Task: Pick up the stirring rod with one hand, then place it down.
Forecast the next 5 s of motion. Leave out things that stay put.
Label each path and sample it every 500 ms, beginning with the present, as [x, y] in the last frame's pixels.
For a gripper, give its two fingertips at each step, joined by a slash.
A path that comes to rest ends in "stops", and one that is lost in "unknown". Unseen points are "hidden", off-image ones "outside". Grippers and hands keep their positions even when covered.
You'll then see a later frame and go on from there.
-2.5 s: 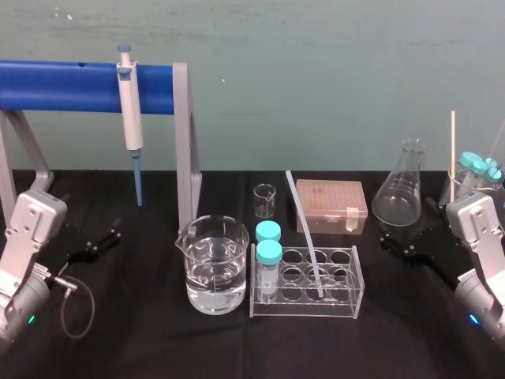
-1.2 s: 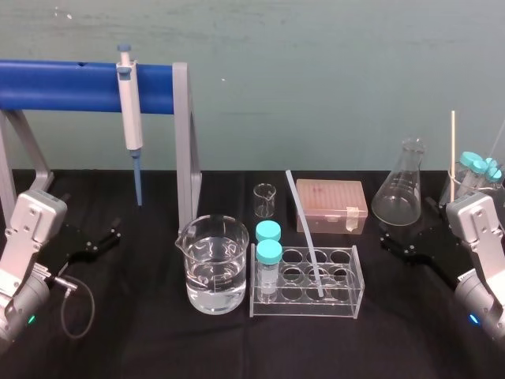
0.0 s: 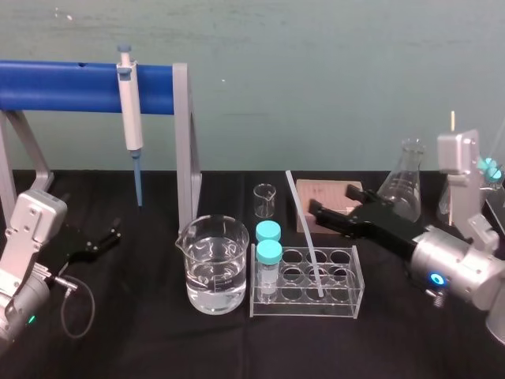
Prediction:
white stirring rod: [305, 234] [305, 234] [305, 234] [305, 233] [305, 228] [305, 223] [319, 206] [357, 155] [377, 144] [380, 147] [377, 149]
robot's right gripper: [309, 204]/[344, 192] [273, 205]/[308, 188] [266, 205]/[301, 189] [271, 202]/[296, 190] [280, 199]/[290, 194] [285, 193]/[288, 191] [301, 177]/[305, 175] [347, 108]/[351, 106] [370, 105]/[374, 103] [371, 105]/[375, 103] [366, 109]/[370, 107]

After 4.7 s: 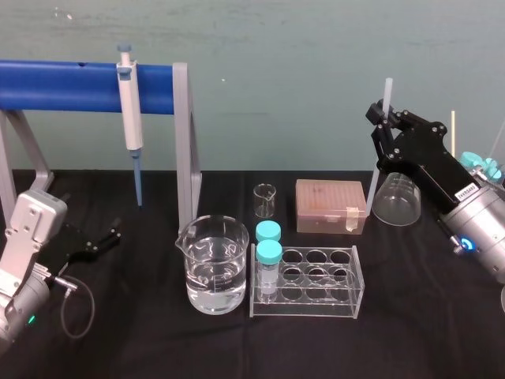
white stirring rod: [380, 148] [376, 149] [373, 151] [374, 149] [375, 148] [375, 149] [363, 163] [341, 185] [329, 195] [318, 205] [312, 222]
robot's right gripper: [368, 107]/[372, 105] [364, 109]/[368, 107] [360, 111]/[364, 109] [361, 109]/[366, 107] [364, 107]/[369, 105] [365, 108]/[369, 106] [349, 123]/[352, 121] [327, 155]/[330, 153] [315, 156]/[318, 153] [303, 171]/[307, 169] [296, 189]/[299, 186]

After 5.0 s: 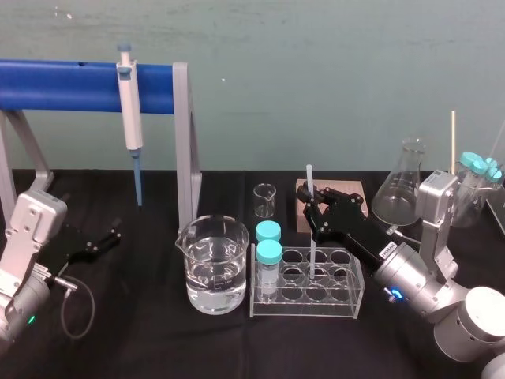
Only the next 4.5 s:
white stirring rod: [312, 222] [313, 227] [307, 231] [303, 235] stops
robot's right gripper: [296, 189]/[299, 186] [298, 195]/[301, 193] [291, 197]/[303, 188] [282, 202]/[310, 182] [296, 192]/[331, 172] [358, 199]/[399, 190] [359, 213]/[400, 206] stops

